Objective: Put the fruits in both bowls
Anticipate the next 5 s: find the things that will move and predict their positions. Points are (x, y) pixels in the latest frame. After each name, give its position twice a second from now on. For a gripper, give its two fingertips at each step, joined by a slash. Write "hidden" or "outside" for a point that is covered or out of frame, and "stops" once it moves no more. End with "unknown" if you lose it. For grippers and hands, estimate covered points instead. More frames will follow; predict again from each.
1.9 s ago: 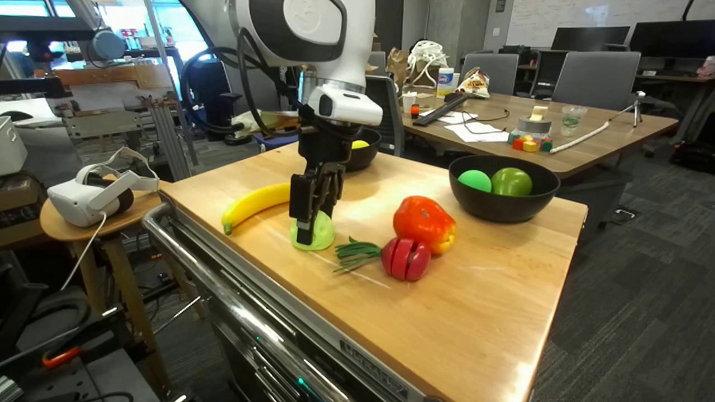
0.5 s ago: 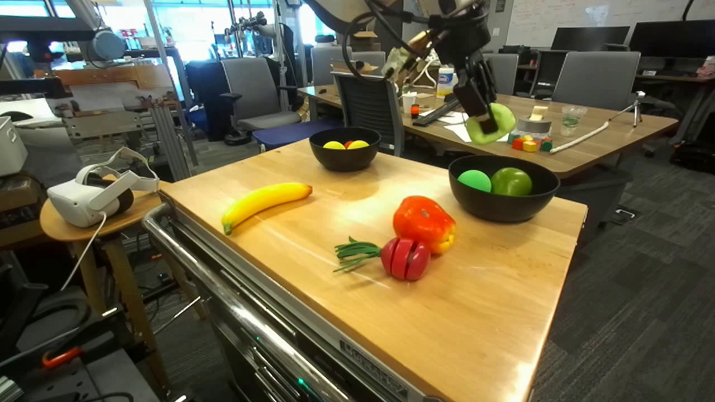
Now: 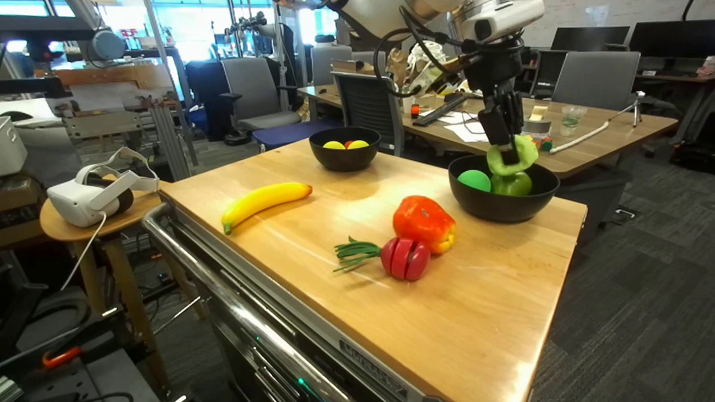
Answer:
light green toy fruit: (513, 155) (465, 166) (473, 175) (485, 183) (494, 190) stops
red-orange bell pepper: (425, 224) (425, 224) (425, 224) (425, 224) (425, 225) (426, 226) (426, 227) (427, 230) (436, 236) (461, 247) (461, 256)
gripper: (515, 165)/(519, 159) (473, 129)/(483, 128) (478, 113)/(490, 113) (464, 89)/(474, 86) (454, 66)/(465, 62) (408, 152)/(421, 146) (405, 217)/(423, 197) (408, 239)/(426, 215) (413, 240)/(430, 215) (423, 254)/(437, 230) (443, 279)/(457, 248)

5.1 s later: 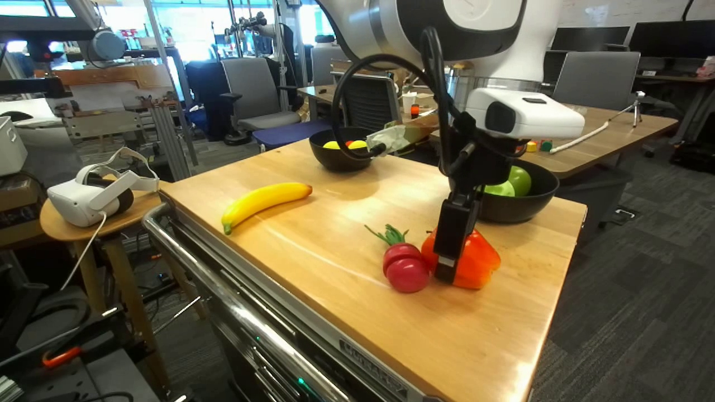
red-orange bell pepper: (461, 257) (462, 245) (422, 129) (359, 111) (353, 115) (356, 119) (360, 123) stops
gripper: (445, 281)/(458, 252) (452, 274)/(463, 247) (430, 148)/(430, 133) (358, 124)/(351, 115) (360, 131)/(346, 123) (360, 130)/(344, 122) (359, 134)/(343, 124) (367, 81)/(349, 81) (367, 78)/(348, 78) (343, 64)/(317, 69) (327, 39)/(294, 52)

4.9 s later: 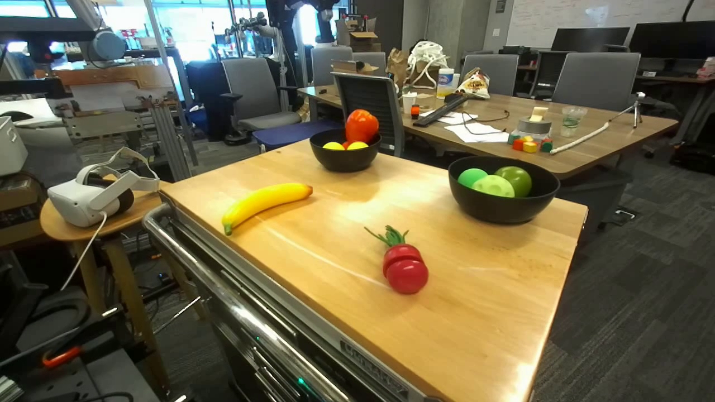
yellow banana: (265, 202) (265, 202) (265, 202) (265, 202) (265, 202) (265, 202) (265, 202) (265, 202) (264, 201) (325, 156) (391, 122)
gripper: (328, 39)/(295, 51) (316, 56)/(281, 64) (275, 110)/(241, 110) (271, 159)/(236, 162) (271, 164)/(236, 161) (267, 140)/(229, 139) (273, 155)/(236, 155) (274, 190)/(239, 184) (260, 216)/(242, 208) (307, 168)/(292, 166) (389, 145)/(375, 146)

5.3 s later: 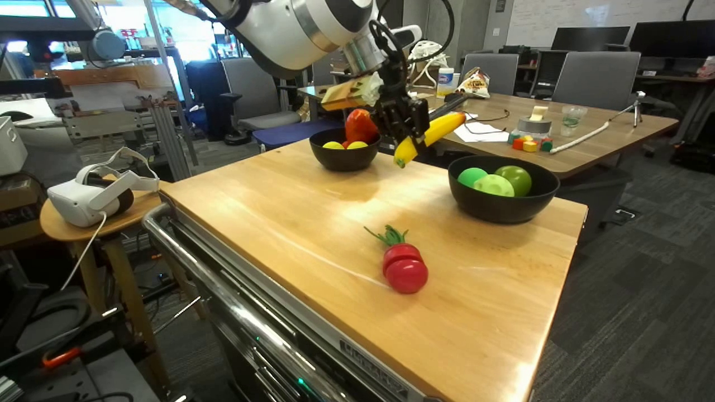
yellow banana: (428, 135) (457, 104) (480, 115) (501, 138) (497, 171) (480, 168) stops
gripper: (423, 153)/(409, 154) (454, 120)/(440, 123) (483, 126)/(468, 129) (493, 158)/(478, 158) (493, 170)/(471, 169) (427, 140)/(405, 130) (317, 135)/(310, 112) (305, 146)/(296, 124) (346, 169)/(329, 163) (385, 210)/(364, 195) (413, 241)/(390, 215)

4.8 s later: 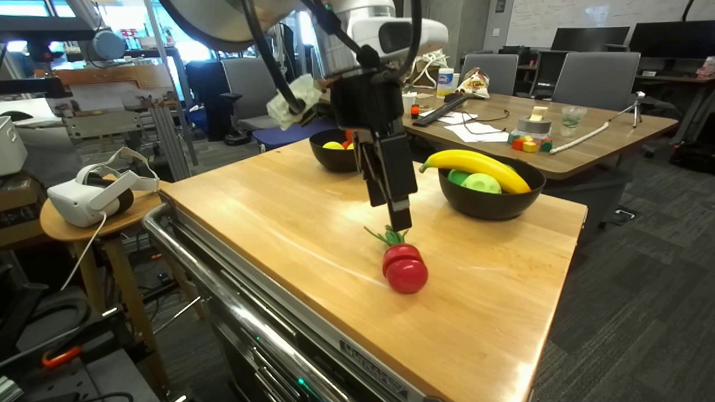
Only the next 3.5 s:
red sliced toy radish with green leaves: (403, 264) (400, 268) (398, 266) (375, 193) (341, 116) (324, 96) (335, 118) (341, 130)
gripper: (402, 228)/(379, 207) (415, 273)/(393, 240) (404, 297)/(389, 268) (394, 221)/(379, 203) (341, 96)/(323, 92) (344, 110)/(327, 104) (353, 137)/(339, 129) (347, 134)/(327, 126)

